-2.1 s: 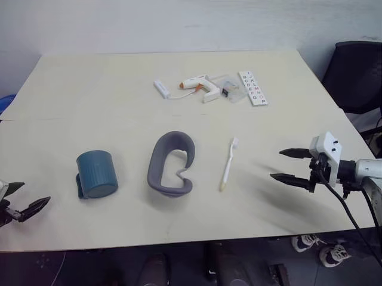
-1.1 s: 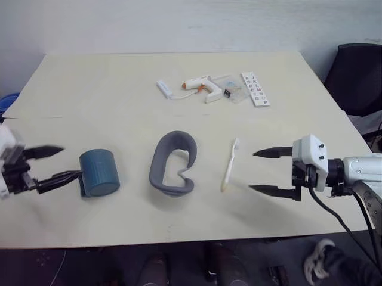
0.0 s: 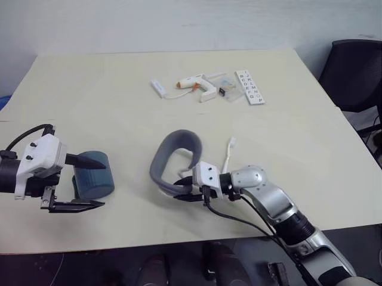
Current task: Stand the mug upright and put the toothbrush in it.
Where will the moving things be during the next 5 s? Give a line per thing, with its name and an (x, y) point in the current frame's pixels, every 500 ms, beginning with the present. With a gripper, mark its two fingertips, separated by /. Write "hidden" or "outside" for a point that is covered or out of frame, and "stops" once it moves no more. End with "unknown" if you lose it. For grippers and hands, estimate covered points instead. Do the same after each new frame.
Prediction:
blue mug: (93, 176) (96, 175) (94, 176) (94, 176) (93, 176) (92, 176) (92, 176) (101, 174) (110, 173) (160, 119) (163, 142)
gray headset face cushion: (175, 163) (230, 136) (312, 144) (318, 153) (317, 153) (316, 153) (314, 153) (317, 153) (314, 153) (321, 155) (322, 156)
left gripper: (107, 167)/(106, 203) (141, 155)/(142, 189) (180, 147)/(180, 180) (168, 150)/(170, 179) (90, 172)/(105, 184) (13, 195)/(41, 188) (74, 186)/(76, 188) (84, 176)/(85, 180) (95, 170)/(94, 175) (138, 104)/(142, 107) (141, 124)/(147, 131)
right gripper: (173, 184)/(173, 197) (212, 153)/(209, 158) (282, 152)/(276, 158) (285, 149)/(270, 166) (254, 146)/(249, 170) (223, 142)/(227, 173) (227, 144)/(229, 176) (231, 145)/(231, 177) (234, 150)/(233, 182) (237, 145)/(232, 174) (242, 145)/(232, 170)

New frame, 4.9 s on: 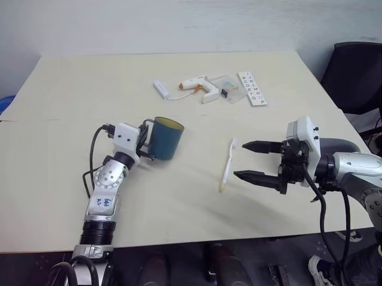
blue mug: (165, 138) (154, 157) (113, 200) (158, 163) (158, 159) (157, 154) (155, 154) (152, 155) (149, 156) (145, 156) (142, 157)
gray headset face cushion: (323, 156) (320, 155) (317, 152) (314, 151) (316, 151) (315, 151) (313, 150) (309, 150) (305, 148) (301, 146) (298, 145)
white toothbrush: (229, 165) (227, 164) (224, 164) (223, 164) (224, 164) (223, 164) (221, 164) (218, 164) (216, 160) (183, 130) (126, 105)
left gripper: (146, 123)/(149, 126) (120, 129)/(138, 153) (112, 144)/(128, 166) (137, 138)/(144, 152) (133, 135)/(145, 154) (124, 142)/(143, 160) (127, 160)/(133, 194) (126, 147)/(130, 184) (117, 145)/(126, 177) (98, 140)/(112, 168) (76, 136)/(95, 158)
right gripper: (242, 146)/(233, 172) (241, 141)/(229, 162) (234, 142)/(216, 151) (238, 141)/(219, 151) (237, 142)/(218, 152) (237, 144)/(218, 153) (229, 147)/(209, 154) (220, 154)/(205, 160) (214, 154)/(207, 157) (182, 127)/(179, 129) (126, 99)/(120, 103)

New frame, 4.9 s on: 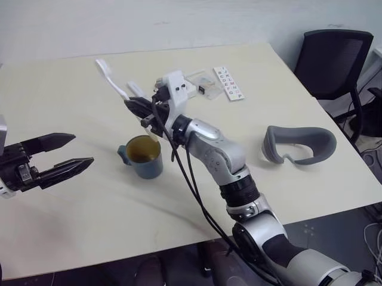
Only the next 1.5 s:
blue mug: (143, 157) (139, 158) (144, 157) (152, 156)
gray headset face cushion: (299, 145) (296, 144) (300, 146) (307, 150)
white toothbrush: (127, 99) (120, 125) (129, 136) (141, 137)
left gripper: (76, 136)/(94, 159) (78, 135)/(96, 158) (81, 134)/(99, 159) (84, 137)/(100, 161)
right gripper: (128, 97)/(124, 101) (116, 105)/(106, 113) (147, 109)/(136, 129) (209, 121)/(204, 148)

